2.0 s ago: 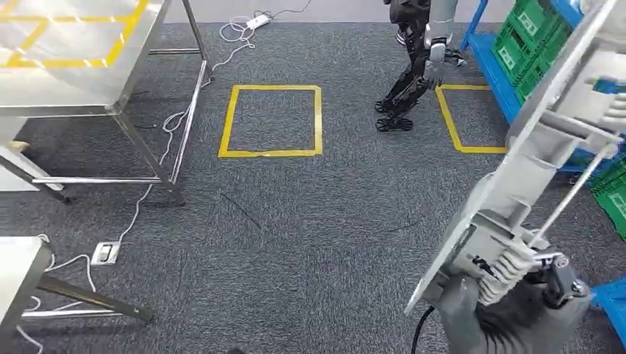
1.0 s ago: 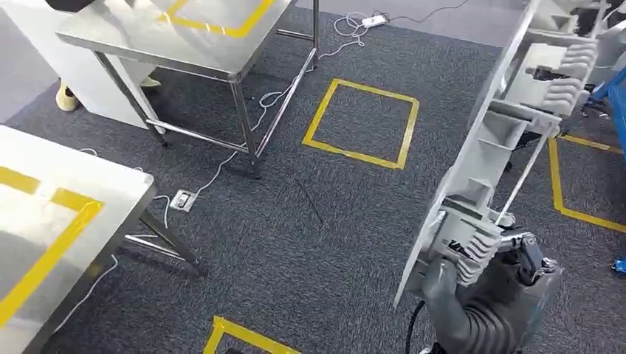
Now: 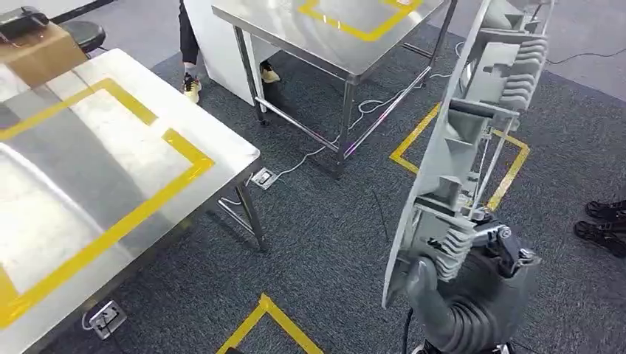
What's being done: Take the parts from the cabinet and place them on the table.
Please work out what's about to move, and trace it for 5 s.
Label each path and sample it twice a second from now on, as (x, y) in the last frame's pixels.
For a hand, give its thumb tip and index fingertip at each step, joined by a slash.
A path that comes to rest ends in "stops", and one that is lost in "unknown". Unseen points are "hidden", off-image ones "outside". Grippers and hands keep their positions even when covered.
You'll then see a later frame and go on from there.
gray plastic hubcap: (463, 131) (454, 133) (446, 136) (431, 140) (407, 147) (382, 157) (358, 168) (323, 175) (293, 179) (299, 169) (347, 148)
right robot hand: (423, 262)/(458, 228) (410, 265)/(443, 230) (397, 267)/(429, 233) (388, 268)/(418, 234) (385, 266)/(411, 231) (359, 256)/(382, 224) (333, 246)/(354, 217) (300, 226)/(303, 205) (277, 209)/(267, 194) (305, 203)/(300, 186) (365, 182)/(363, 159)

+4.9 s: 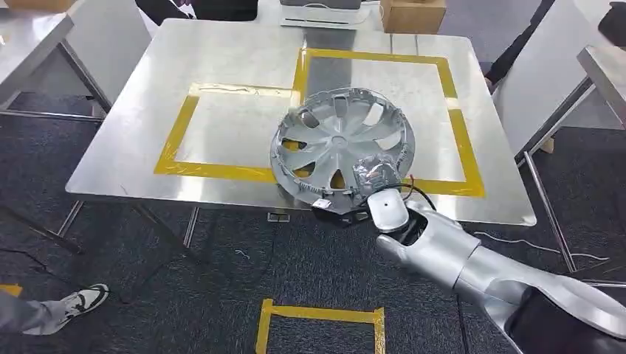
gray plastic hubcap: (342, 151) (367, 139) (357, 148) (361, 150) (365, 152) (366, 154) (361, 155) (356, 156) (392, 150) (411, 149) (407, 157)
right robot hand: (360, 184)/(358, 161) (387, 173)/(382, 151) (385, 180)/(381, 158) (388, 183)/(384, 162) (390, 186)/(387, 165) (390, 188)/(387, 167) (387, 188)/(383, 167) (384, 188)/(380, 166) (414, 183)/(413, 163) (431, 183)/(432, 162) (425, 182)/(433, 151)

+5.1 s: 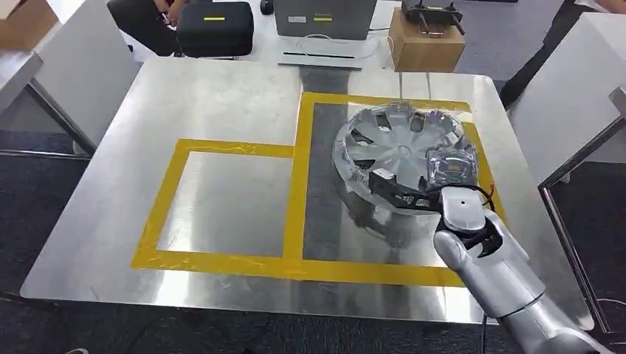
gray plastic hubcap: (405, 158) (402, 162) (401, 163) (402, 164) (403, 166) (402, 165) (411, 156) (429, 141) (430, 122) (429, 103) (411, 77)
right robot hand: (423, 182)/(432, 149) (406, 166)/(424, 108) (397, 161)/(412, 102) (395, 216)/(432, 131) (409, 303)/(482, 179) (442, 321)/(517, 199) (452, 325)/(528, 208) (454, 328)/(527, 215) (449, 326)/(509, 220) (446, 321)/(492, 222) (441, 318)/(476, 223)

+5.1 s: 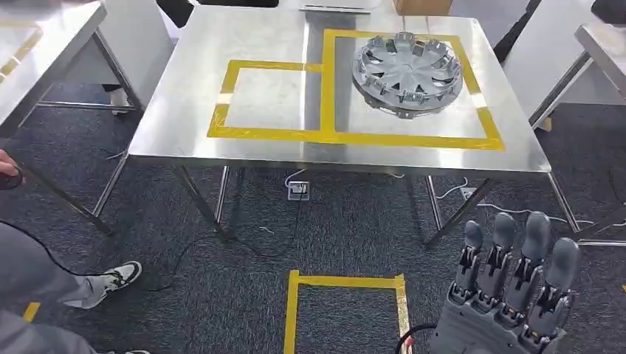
gray plastic hubcap: (408, 71) (417, 65) (411, 47) (412, 39) (380, 30) (323, 24) (266, 18) (202, 21) (122, 40) (73, 55) hidden
right robot hand: (440, 318)/(472, 223) (458, 325)/(494, 229) (469, 324)/(510, 227) (477, 329)/(525, 231) (492, 333)/(559, 234) (500, 335)/(574, 236) (507, 337)/(588, 238) (515, 337)/(605, 238) (518, 332)/(618, 230) (510, 330)/(608, 229) (504, 332)/(597, 235)
human hand on the left: (15, 164)/(17, 174) (51, 133)/(54, 142) (66, 114)/(71, 123) (82, 94)/(88, 103) (71, 97)/(76, 106) outside outside outside outside outside outside

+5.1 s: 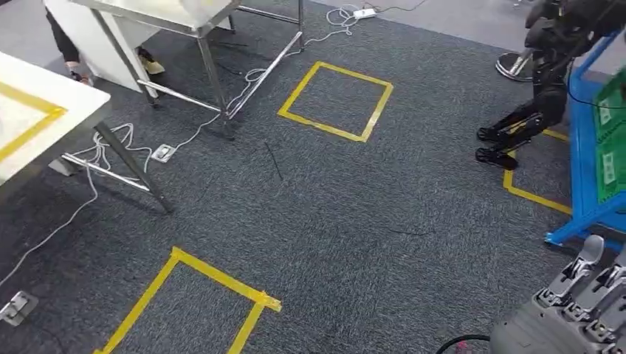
right robot hand: (503, 332)/(595, 237) (501, 331)/(596, 234) (500, 329)/(598, 232) (503, 329)/(605, 232) (506, 330)/(612, 233) (510, 331)/(619, 234) (511, 330)/(621, 232) stops

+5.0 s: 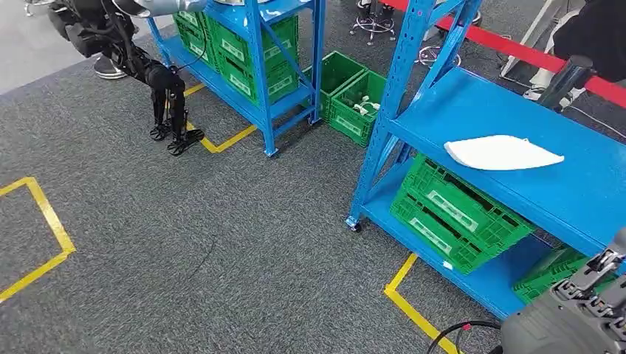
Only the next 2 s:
right robot hand: (513, 327)/(624, 230) (513, 327)/(624, 231) (514, 327)/(624, 236) (518, 329)/(625, 246) (521, 331)/(625, 256)

